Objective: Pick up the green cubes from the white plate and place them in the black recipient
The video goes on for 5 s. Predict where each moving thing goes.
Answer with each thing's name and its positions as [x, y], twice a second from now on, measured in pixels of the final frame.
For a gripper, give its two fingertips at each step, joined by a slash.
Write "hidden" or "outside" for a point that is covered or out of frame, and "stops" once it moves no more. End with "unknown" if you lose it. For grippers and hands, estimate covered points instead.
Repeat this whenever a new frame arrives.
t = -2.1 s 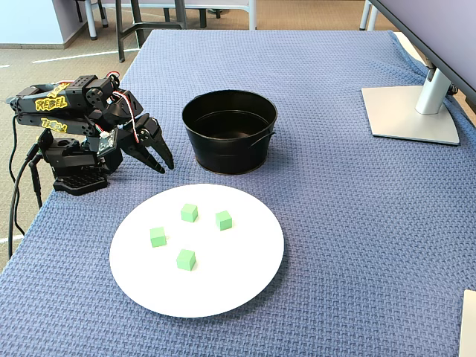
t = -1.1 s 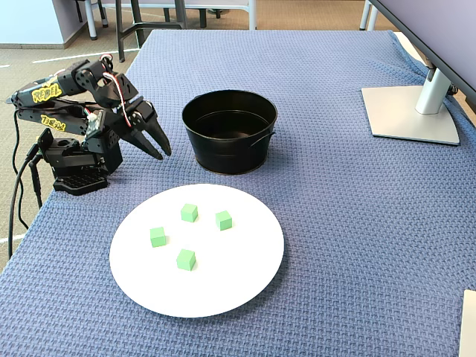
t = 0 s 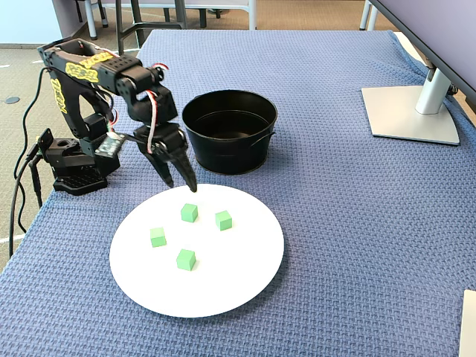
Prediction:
green cube: [190, 213] [190, 213] [190, 213] [190, 213] [202, 176] [214, 138] [227, 100] hidden hidden hidden hidden
gripper: [175, 189]/[189, 193] [180, 206]/[198, 209] [183, 215]/[202, 217] [186, 217]/[192, 217] [183, 210]/[186, 211] [176, 140]/[179, 139] [225, 102]/[227, 101] [230, 110]/[256, 100] [217, 125]/[249, 114] [170, 181]/[206, 168] [146, 228]/[182, 217]

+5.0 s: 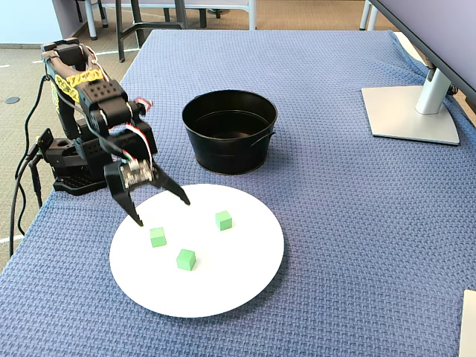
green cube: [158, 237] [158, 237] [158, 237] [158, 237] [158, 237] [150, 238] [161, 184] [190, 109] [213, 107] [224, 121] [235, 135]
gripper: [146, 228]/[182, 217] [141, 242]/[177, 232] [145, 249]/[177, 241] [147, 249]/[177, 242] [148, 247]/[174, 241] [148, 246]/[151, 246] [159, 194]/[162, 194] [189, 109]/[192, 108] [213, 112]/[216, 111] [213, 110]/[235, 102] [199, 115]/[226, 105]

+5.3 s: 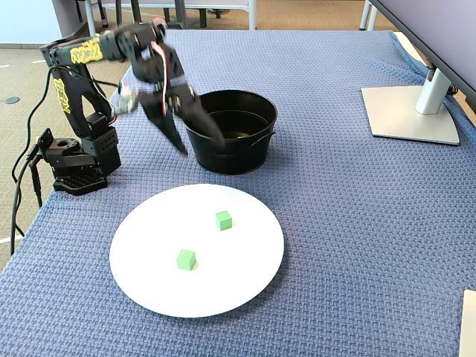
green cube: [224, 220] [224, 220] [224, 220] [224, 220] [221, 221] [214, 178] [200, 106] [224, 106] [220, 127] [217, 141] [217, 141]
gripper: [190, 155]/[217, 151] [196, 208]/[228, 203] [202, 219]/[231, 207] [216, 228]/[244, 216] [217, 226]/[221, 224] [212, 184]/[215, 183] [200, 104]/[203, 103] [225, 101]/[227, 100] [218, 98]/[246, 79] [194, 177]/[228, 170] [189, 228]/[223, 236]

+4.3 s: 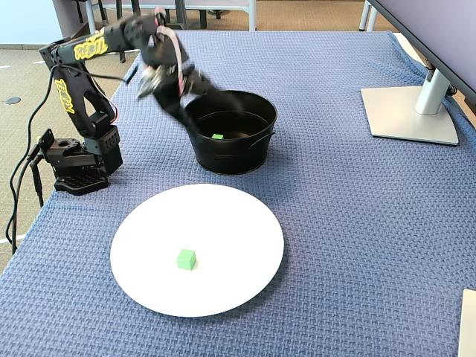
green cube: [186, 260] [186, 260] [186, 260] [186, 260] [186, 260] [186, 260] [179, 260] [178, 208] [225, 117] [230, 131] hidden
gripper: [207, 136]/[240, 121] [185, 218]/[219, 222] [188, 233]/[224, 241] [180, 249]/[216, 256] [176, 259]/[210, 266] [176, 262]/[205, 269] [176, 261]/[179, 262] [176, 211]/[179, 211] [224, 120]/[227, 119] [222, 99]/[238, 88] [196, 95]/[200, 91]

